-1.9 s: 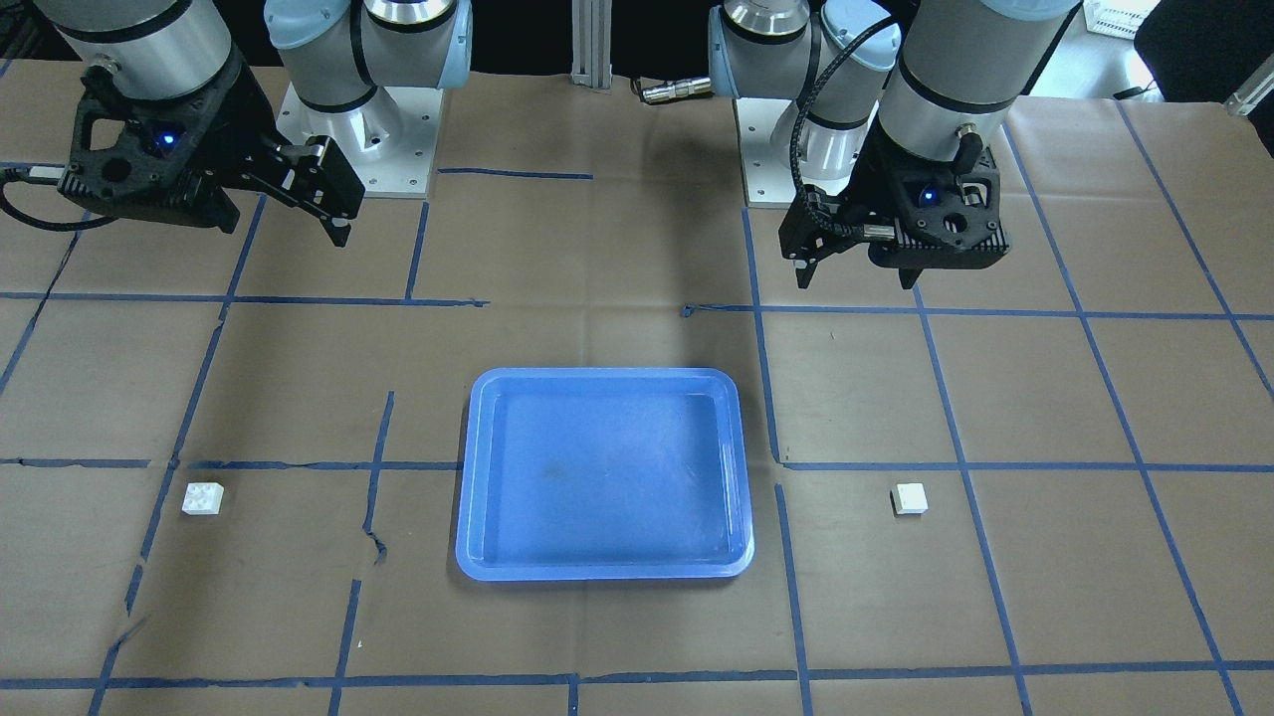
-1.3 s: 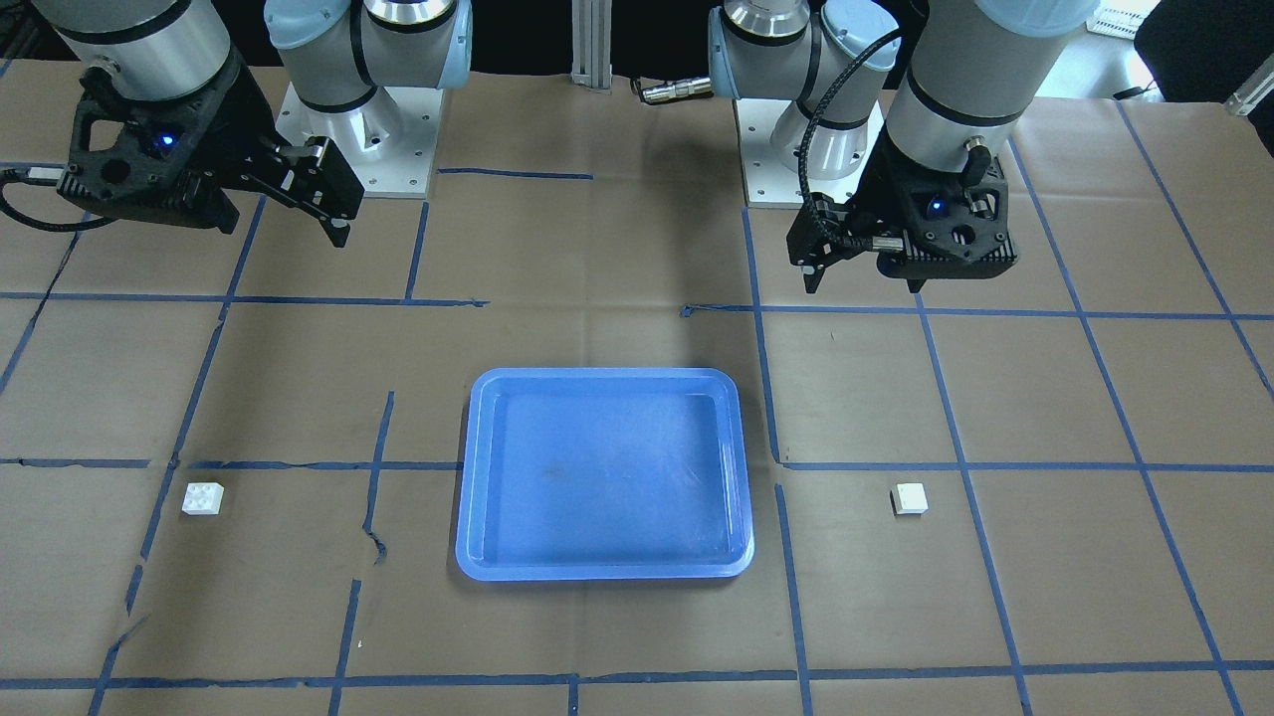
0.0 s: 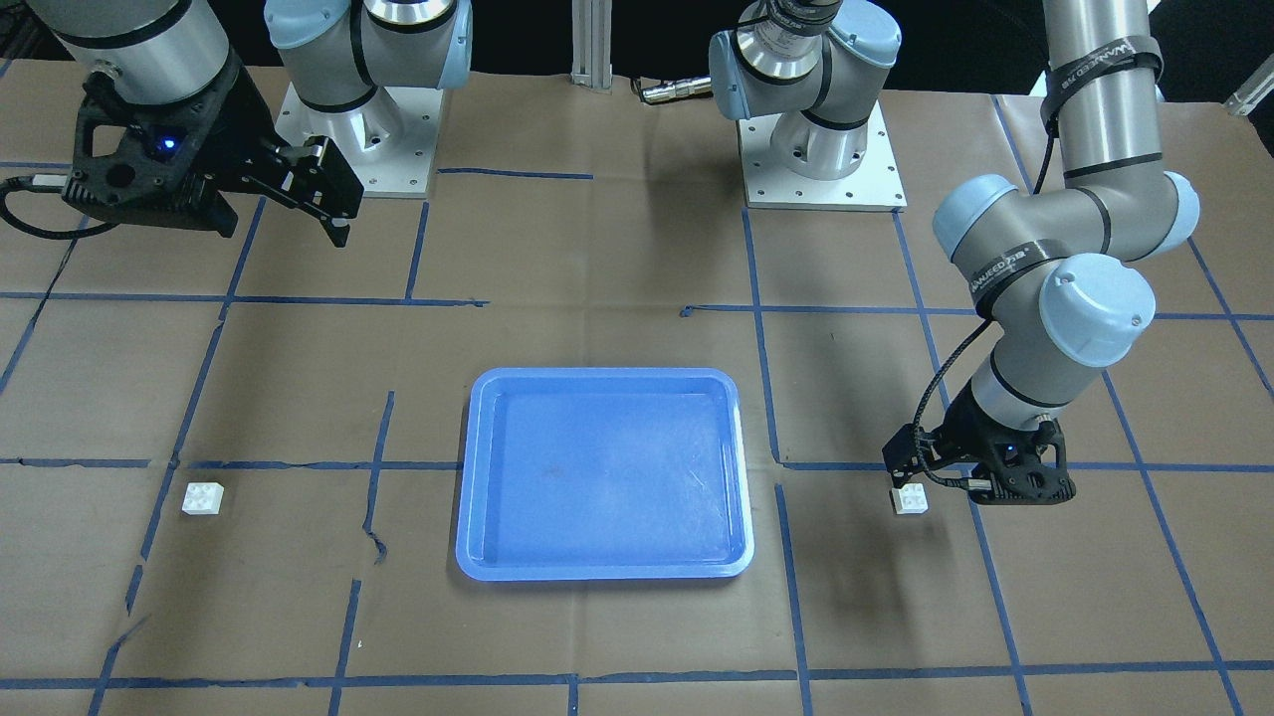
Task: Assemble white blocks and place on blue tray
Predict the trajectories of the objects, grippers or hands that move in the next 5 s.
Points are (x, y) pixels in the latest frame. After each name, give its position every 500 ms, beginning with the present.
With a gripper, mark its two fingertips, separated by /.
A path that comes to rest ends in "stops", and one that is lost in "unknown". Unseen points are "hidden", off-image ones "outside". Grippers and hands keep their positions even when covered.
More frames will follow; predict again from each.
white block: (910, 499) (910, 499) (891, 502) (873, 505) (825, 499) (705, 470) (617, 454) stops
robot's left gripper: (972, 481)/(898, 480) (946, 504)/(876, 495) (934, 498)/(872, 490) (921, 505)/(894, 500) (823, 505)/(797, 490) (668, 475)/(656, 451) (618, 467)/(615, 443) (615, 476)/(613, 452) (617, 478)/(614, 451) (618, 485)/(613, 431) (628, 433)/(620, 360)
robot's right gripper: (340, 239)/(237, 232) (333, 224)/(231, 264) (253, 260)/(187, 341) (126, 327)/(94, 419) (106, 411)/(78, 499) (145, 465)/(125, 545) (184, 472)/(170, 548) (209, 469)/(196, 541) (209, 478)/(196, 538) (209, 483)/(199, 534) (204, 496)/(198, 524)

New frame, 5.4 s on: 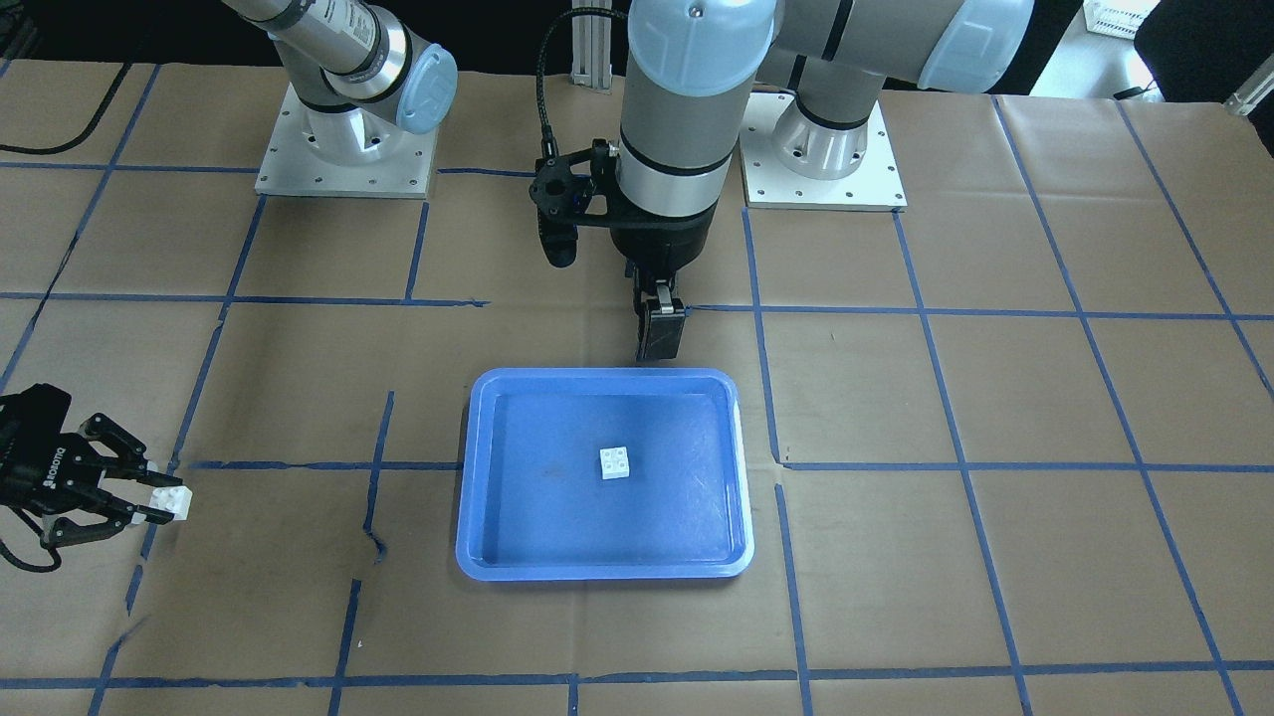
white block: (171, 503) (276, 472) (379, 465) (480, 470) (556, 474) (570, 478) (581, 474) (587, 470) (590, 467) stops
robot's left gripper: (646, 356)/(635, 279) (699, 318)/(671, 243) (856, 288)/(780, 227) (939, 256)/(834, 228) (940, 242)/(836, 235) (931, 243)/(829, 236) (932, 242)/(831, 235) (933, 232)/(833, 221) stops
robot's right gripper: (182, 489)/(175, 517) (263, 457)/(258, 487) (413, 443)/(411, 471) (521, 442)/(518, 470) (567, 462)/(562, 489) (580, 468)/(576, 494) (591, 459)/(588, 485) (593, 456)/(591, 481) (597, 453)/(595, 478) stops

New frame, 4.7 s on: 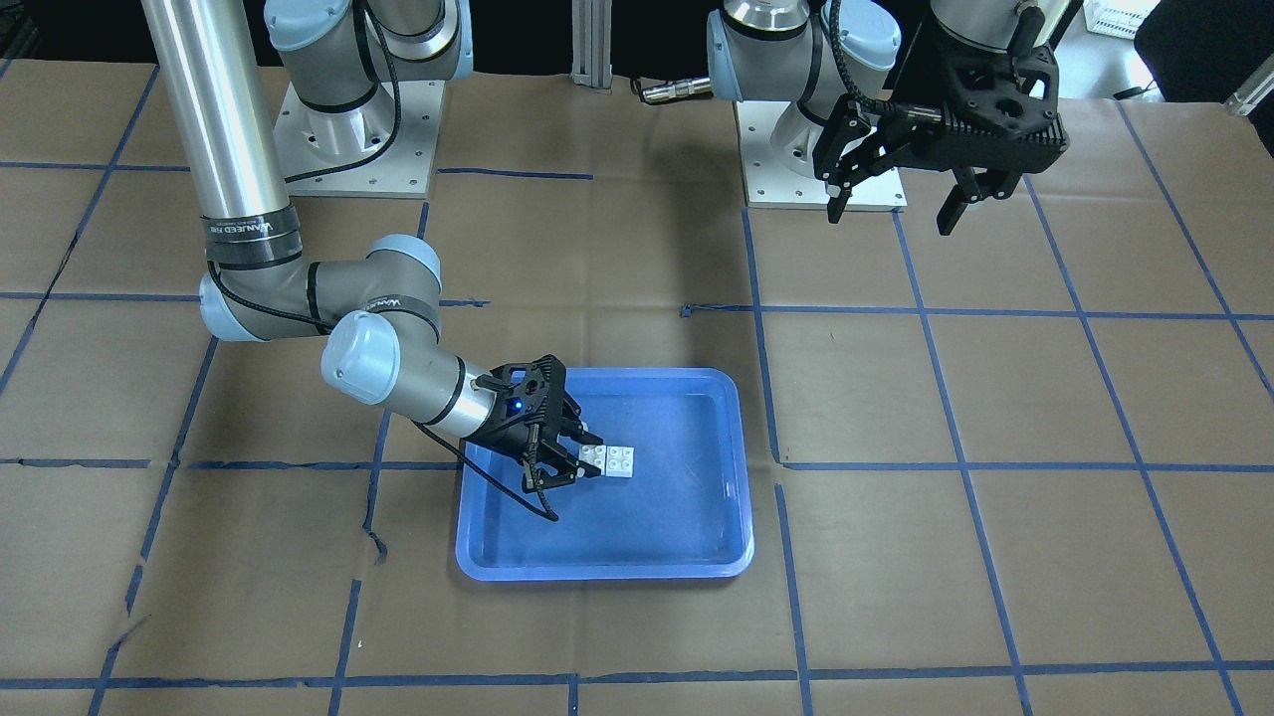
robot's right gripper: (599, 446)/(597, 472) (599, 445)/(597, 471) (600, 445)/(598, 470) (600, 445)/(598, 470) (600, 446)/(598, 472) (600, 447)/(598, 472) (601, 442)/(598, 475) (598, 431)/(593, 486) (576, 421)/(557, 491) (503, 395)/(451, 460) (390, 365)/(300, 400)

